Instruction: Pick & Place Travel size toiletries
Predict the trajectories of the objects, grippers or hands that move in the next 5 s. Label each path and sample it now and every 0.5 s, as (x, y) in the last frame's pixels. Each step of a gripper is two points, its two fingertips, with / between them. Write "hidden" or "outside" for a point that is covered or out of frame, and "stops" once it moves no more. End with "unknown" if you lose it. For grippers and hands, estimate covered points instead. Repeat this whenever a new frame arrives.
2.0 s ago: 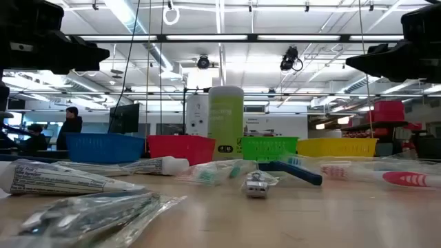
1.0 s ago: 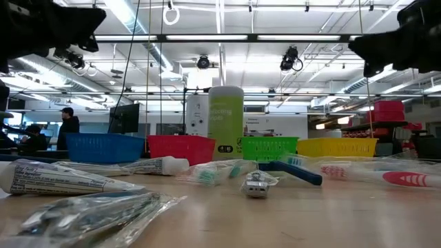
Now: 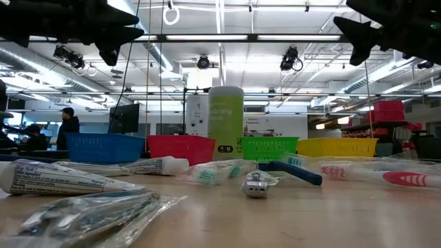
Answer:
small white toothpaste tube: (156, 166) (156, 166) (156, 166) (156, 166) (156, 166) (157, 166) (164, 159) (166, 120) (147, 73) (117, 70) hidden
robot's left gripper: (145, 34)/(140, 23) (143, 59)/(142, 49) (123, 100)/(123, 92) (145, 119)/(139, 111) (162, 148)/(152, 144) (162, 173)/(152, 173) (162, 171)/(159, 171) (180, 121)/(180, 121) (140, 63)/(142, 62) (121, 74)/(124, 73) (118, 116)/(122, 115)
robot's right gripper: (344, 5)/(333, 20) (295, 22)/(287, 38) (269, 70)/(265, 82) (265, 70)/(261, 81) (265, 70)/(261, 81) (263, 72)/(260, 83) (262, 74)/(260, 83) (263, 75)/(260, 85) (263, 79)/(261, 87) (263, 82)/(261, 91) (263, 83)/(261, 91)

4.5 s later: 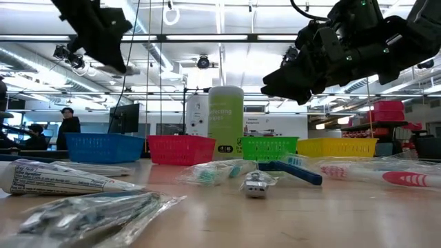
robot's left gripper: (121, 74)/(124, 73) (118, 116)/(122, 115) (109, 136)/(116, 135) (132, 124)/(137, 121) (162, 81)/(163, 72) (163, 24)/(161, 10) (180, 15)/outside (189, 54)/(188, 40) (150, 85)/(149, 73) (111, 150)/(105, 145) (99, 174)/(88, 174)

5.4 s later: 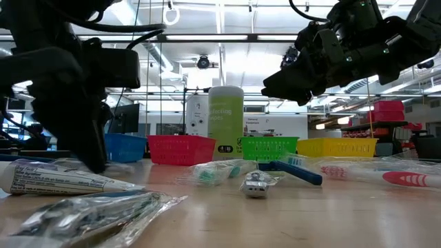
plastic-wrapped nail clipper: (92, 167) (167, 103) (178, 124) hidden hidden hidden hidden hidden hidden hidden hidden
robot's left gripper: (108, 168)/(106, 168) (183, 89)/(185, 88) (186, 123)/(189, 123) (182, 157)/(185, 157) (183, 152)/(190, 153) (189, 91)/(194, 90) (150, 63)/(154, 63) (151, 89)/(152, 86) (159, 97)/(158, 93) stops
robot's right gripper: (264, 85)/(262, 93) (264, 86)/(262, 93) (265, 89)/(263, 97) (265, 97)/(264, 103) (265, 97)/(264, 104) (265, 97)/(264, 104) (265, 98)/(264, 105) (265, 96)/(264, 104) (251, 53)/(249, 67) (288, 85)/(290, 95) (324, 150)/(329, 153)

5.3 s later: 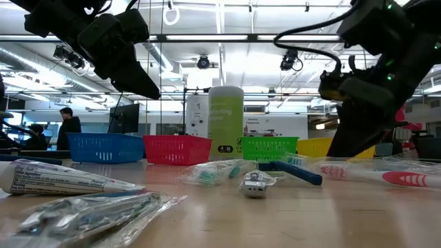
wrapped blue-bristled toothbrush: (335, 164) (330, 164) (315, 147) (273, 91) (267, 127) (265, 143) stops
dark blue razor: (290, 171) (290, 171) (292, 172) (302, 178) stops
robot's left gripper: (159, 97)/(158, 93) (160, 96)/(159, 92) (160, 97)/(159, 92) (160, 96)/(159, 92) (160, 96)/(159, 92) (160, 96)/(159, 92) (159, 97)/(159, 91) (160, 96)/(160, 91) (161, 96)/(162, 90) (162, 92)/(162, 85) (175, 109)/(176, 104)
robot's right gripper: (328, 163)/(332, 165) (324, 179)/(325, 177) (321, 155)/(321, 157) (261, 81)/(263, 82) (262, 127)/(265, 127) (258, 131)/(268, 130) (247, 101)/(256, 104) (317, 115)/(323, 120) (374, 126)/(377, 131) (337, 106)/(339, 117) (405, 64)/(389, 91)

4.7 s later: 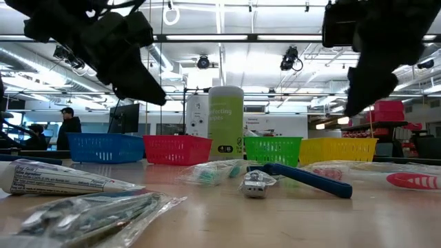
dark blue razor: (302, 178) (302, 178) (302, 178) (302, 178) (302, 178) (302, 178) (302, 178) (302, 177) (302, 176) (290, 166) (288, 138)
wrapped pink and white toothbrush: (386, 178) (386, 178) (386, 178) (386, 178) (386, 178) (386, 178) (386, 178) (386, 178) (387, 178) (390, 176) (396, 175)
robot's left gripper: (166, 103)/(166, 98) (186, 92)/(186, 86) (190, 79)/(189, 68) (198, 40)/(195, 25) (188, 63)/(184, 48) (181, 47)/(178, 31) (166, 48)/(164, 36) (165, 51)/(163, 40) (164, 51)/(160, 39) stops
robot's right gripper: (350, 103)/(347, 116) outside/(416, 74) outside/(432, 71) (419, 44)/(388, 79) (378, 78)/(359, 101) (374, 148)/(359, 154) (355, 101)/(349, 111) (283, 140)/(285, 151) (283, 169)/(286, 172) (275, 175)/(276, 174) (272, 140)/(273, 141)

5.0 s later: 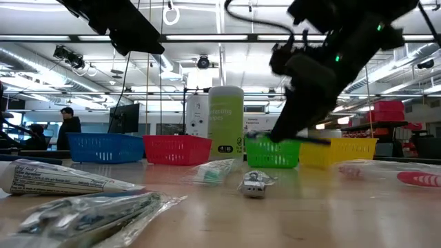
dark blue razor: (288, 138) (326, 102) hidden hidden hidden hidden hidden hidden hidden hidden hidden
robot's left gripper: (164, 51)/(160, 38) (164, 51)/(161, 37) (165, 50)/(162, 38) (165, 51)/(163, 37) (153, 68)/(144, 46) (34, 132)/(21, 119) outside outside (49, 137)/(44, 135) (126, 111)/(127, 113) (132, 123)/(135, 124)
robot's right gripper: (272, 140)/(273, 141) (321, 108)/(322, 108) (323, 139)/(325, 139) (320, 145)/(327, 144) (273, 91)/(280, 94) (270, 83)/(276, 85) (269, 76)/(276, 79) (270, 77)/(275, 79) (270, 77)/(275, 79) (269, 77)/(275, 80) (266, 76)/(270, 79)

